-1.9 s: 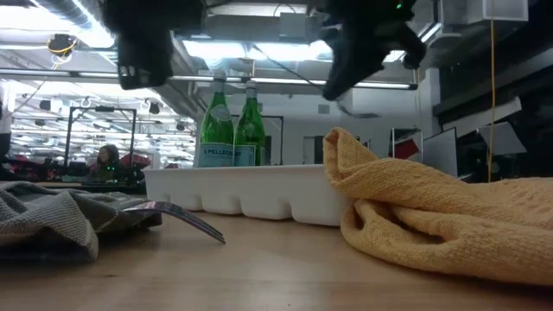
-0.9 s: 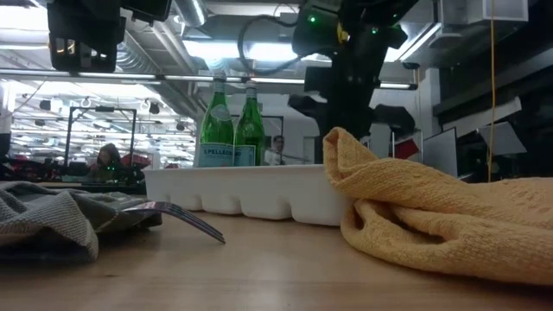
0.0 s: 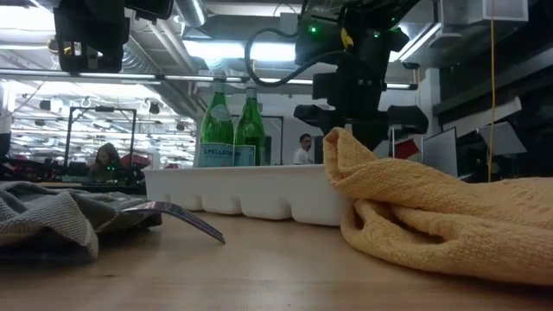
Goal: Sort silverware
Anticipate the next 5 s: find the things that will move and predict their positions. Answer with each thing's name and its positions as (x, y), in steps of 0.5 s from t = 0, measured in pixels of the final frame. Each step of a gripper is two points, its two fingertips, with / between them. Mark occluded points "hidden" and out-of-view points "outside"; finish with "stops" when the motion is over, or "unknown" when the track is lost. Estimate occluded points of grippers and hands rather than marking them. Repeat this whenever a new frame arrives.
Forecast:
iridescent fork: (117, 218) (117, 218) (117, 218) (117, 218) (117, 218) (114, 207) (109, 189) (111, 156) (232, 112) (294, 133) hidden
robot's left gripper: (115, 55)/(117, 33) (126, 57)/(128, 36) (128, 58)/(130, 37) (107, 41)/(96, 7) (50, 200)/(26, 186) (73, 230)/(55, 225) (60, 243)/(53, 243) (103, 166)/(103, 166) (266, 106)/(267, 105) (310, 136)/(310, 136) (308, 176)/(310, 175)
robot's right gripper: (346, 178)/(333, 176) (345, 178)/(335, 176) (337, 175)/(328, 172) (339, 139)/(331, 138) (340, 87)/(334, 89) (344, 79)/(338, 82) (354, 81)/(347, 83) (362, 48)/(354, 52) (394, 2)/(388, 8) (417, 12)/(412, 18) (419, 49)/(414, 56)

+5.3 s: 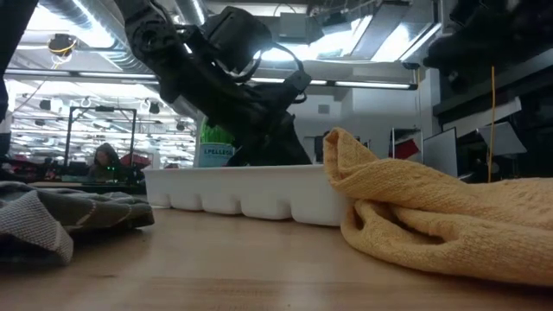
robot's left gripper: (310, 174)/(313, 172) (310, 129)/(319, 117) outside (167, 44)/(164, 31) (149, 62)/(144, 51) (144, 73)/(140, 66) stops
robot's right gripper: (428, 54)/(423, 62) (447, 67)/(442, 75) (443, 90)/(439, 98) (442, 93)/(438, 101) stops

